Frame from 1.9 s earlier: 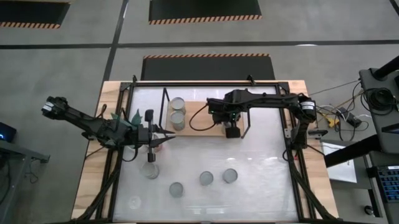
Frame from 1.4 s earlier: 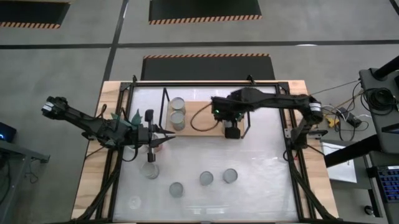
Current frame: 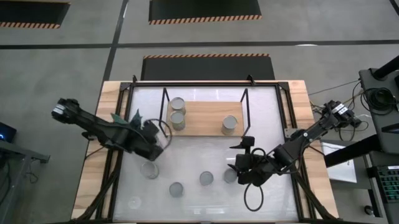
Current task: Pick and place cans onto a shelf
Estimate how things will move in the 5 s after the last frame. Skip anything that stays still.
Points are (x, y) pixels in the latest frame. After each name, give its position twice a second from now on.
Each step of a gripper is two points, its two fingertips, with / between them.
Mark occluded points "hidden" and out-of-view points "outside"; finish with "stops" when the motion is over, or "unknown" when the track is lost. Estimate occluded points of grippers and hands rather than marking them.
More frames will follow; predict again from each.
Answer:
robot's left gripper: (154, 137)/(155, 138) (152, 140)/(153, 142) (154, 142)/(155, 143) (158, 145)/(159, 146) (154, 142)/(154, 143) (162, 148)/(163, 150) (166, 156)/(167, 158) (164, 146)/(163, 159) (166, 147)/(164, 161) stops

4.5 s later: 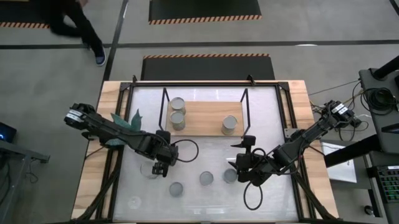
robot's left gripper: (169, 147)/(167, 162) (168, 146)/(165, 160) (167, 144)/(165, 158) (168, 144)/(165, 158) (169, 145)/(166, 159) (175, 146)/(173, 159) (199, 108)/(201, 123) (205, 94)/(209, 106) (211, 95)/(214, 108) (212, 96)/(215, 109) (207, 86)/(208, 96)
robot's right gripper: (229, 161)/(231, 147) (229, 161)/(231, 147) (229, 161)/(231, 147) (229, 161)/(231, 147) (229, 161)/(231, 147) (229, 161)/(231, 147) (232, 157)/(234, 142) (238, 150)/(240, 134) stops

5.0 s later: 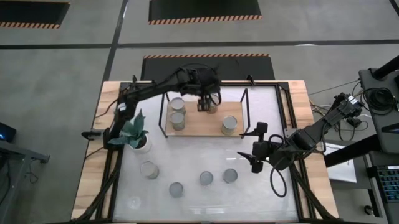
can with red label: (212, 104) (212, 104) (217, 106) (223, 109) (226, 110) stops
robot's left gripper: (207, 86)/(208, 96) (203, 90)/(203, 90) (211, 103)/(211, 103) (215, 106)/(215, 106) (219, 105)/(219, 105) (222, 111)/(222, 111) (209, 142)/(209, 142) (183, 143)/(183, 143) (149, 159)/(149, 159) (147, 165)/(149, 169) (145, 162)/(152, 176)
robot's right gripper: (238, 152)/(239, 136) (238, 151)/(240, 135) (238, 151)/(240, 135) (238, 151)/(240, 135) (238, 151)/(240, 135) (238, 151)/(240, 135) (235, 153)/(238, 137) (225, 179)/(224, 162) (223, 176)/(221, 160) (225, 171)/(223, 155) (226, 171)/(224, 155)

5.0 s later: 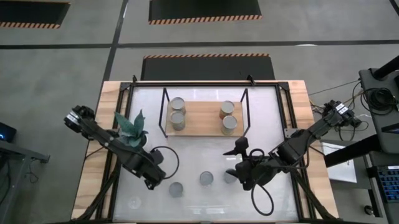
silver can with pale label: hidden hidden hidden hidden hidden hidden (190, 149) (200, 131) (201, 128) (202, 125) (202, 124)
robot's left gripper: (145, 162)/(152, 176) (145, 162)/(152, 175) (146, 162)/(152, 176) (143, 158)/(150, 171) (146, 159)/(153, 172) (160, 159)/(162, 173) (188, 134)/(185, 149) (199, 119)/(195, 133) (202, 116)/(198, 130) (204, 114)/(200, 128) (199, 129)/(198, 141)

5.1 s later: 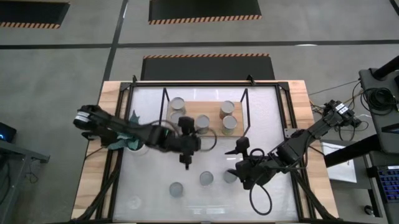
robot's left gripper: (199, 133)/(199, 142) (202, 139)/(202, 139) (199, 136)/(199, 136) (201, 132)/(201, 132) (200, 128)/(200, 128) (201, 132)/(201, 132) (201, 128)/(201, 128) stops
robot's right gripper: (228, 170)/(225, 154) (218, 146)/(220, 130) (205, 110)/(205, 104) (202, 111)/(202, 111) (207, 116)/(207, 116) (205, 107)/(205, 107) (208, 116)/(208, 115) (213, 118)/(213, 118) (212, 116)/(212, 116) (211, 114)/(211, 114) (207, 120)/(208, 120)

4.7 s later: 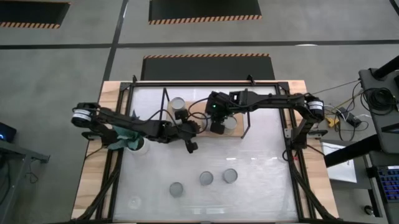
silver can with pale label: (200, 125) (202, 125) (202, 126) (201, 127) (201, 128) (202, 128) (202, 128) (203, 127) (205, 127) (207, 127) (208, 126)
robot's left gripper: (200, 126)/(200, 126) (200, 130)/(200, 130) (199, 129)/(199, 129) (197, 123)/(197, 123) (199, 133)/(199, 133) (196, 125)/(196, 125) (195, 124)/(195, 124) (184, 126)/(184, 126) (177, 129)/(177, 129) stops
robot's right gripper: (212, 117)/(212, 117) (204, 119)/(204, 119) (205, 109)/(205, 109) (210, 117)/(210, 117) (210, 118)/(210, 118) (213, 124)/(213, 124) (214, 122)/(214, 122) (202, 120)/(202, 120) (205, 124)/(205, 123) (208, 123)/(208, 123) (206, 120)/(206, 120)

